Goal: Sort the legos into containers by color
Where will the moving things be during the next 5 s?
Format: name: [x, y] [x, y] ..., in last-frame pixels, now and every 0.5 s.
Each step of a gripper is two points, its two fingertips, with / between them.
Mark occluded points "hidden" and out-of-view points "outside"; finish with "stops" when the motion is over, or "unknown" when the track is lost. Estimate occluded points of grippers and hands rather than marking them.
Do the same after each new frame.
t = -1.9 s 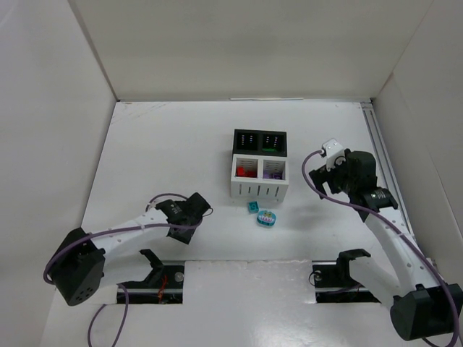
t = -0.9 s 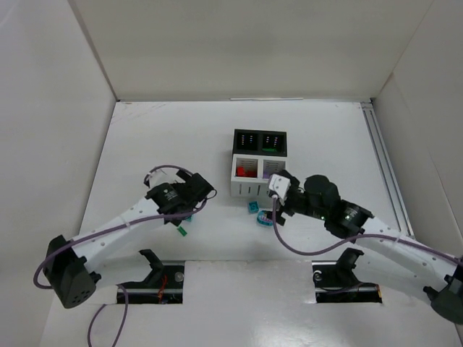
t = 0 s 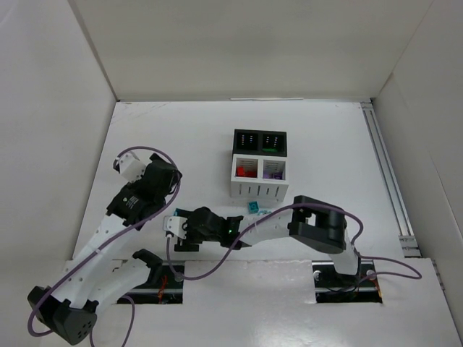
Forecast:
long teal brick: [184, 215] [184, 215] [184, 215] [184, 215] [184, 215] [184, 215] [184, 215] [185, 214] [198, 196] [227, 155] [250, 124]
robot's left gripper: [152, 192]/[172, 171] [151, 190]/[171, 169] [151, 190]/[172, 170] [159, 190]/[181, 172] [164, 189]/[186, 173] [171, 210]/[193, 193] [178, 222]/[192, 209] [186, 214]/[192, 208] [194, 184]/[201, 180] [228, 133]/[236, 133] [243, 134]/[251, 135]
robot's right gripper: [179, 242]/[181, 221] [176, 233]/[178, 227] [183, 229]/[184, 225] [190, 198]/[191, 193] [255, 132]/[258, 129] [263, 143]/[275, 129] [269, 147]/[287, 128] [288, 152]/[310, 134] [296, 157]/[319, 140] [302, 173]/[324, 155] [291, 199]/[310, 181]

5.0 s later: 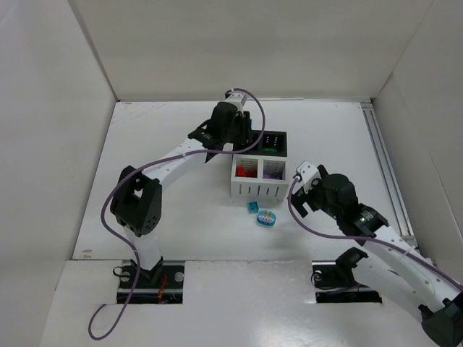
long teal brick: [250, 124] hidden [247, 149] [247, 149] hidden hidden hidden hidden hidden hidden hidden
oval teal printed brick: [266, 218] [266, 218] hidden [254, 211] [245, 152] [244, 140] [250, 146] stops
robot's left gripper: [244, 133]/[251, 133] [238, 138]/[257, 140] [212, 155]/[236, 156] [202, 185]/[225, 182] [202, 200]/[224, 197] [201, 201]/[223, 197] [227, 221]/[251, 221] [245, 214]/[264, 213] [251, 206]/[258, 204] [256, 205]/[264, 205] [240, 136]/[248, 134]
robot's right gripper: [293, 198]/[312, 180] [274, 217]/[287, 196] [261, 224]/[270, 202] [258, 223]/[261, 211] [246, 151]/[251, 139] [244, 149]/[254, 129] [288, 147]/[310, 126] [308, 163]/[332, 145] [310, 165]/[335, 147] [314, 169]/[339, 152] [321, 171]/[347, 158]

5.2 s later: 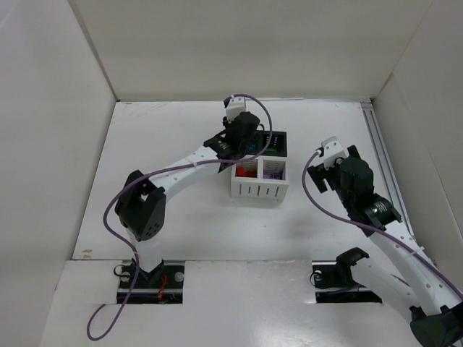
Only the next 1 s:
robot's left gripper: [241, 132]/[249, 130] [238, 138]/[258, 136] [206, 141]/[233, 134]
robot's right gripper: [321, 171]/[347, 158] [323, 170]/[349, 158] [331, 171]/[360, 163]

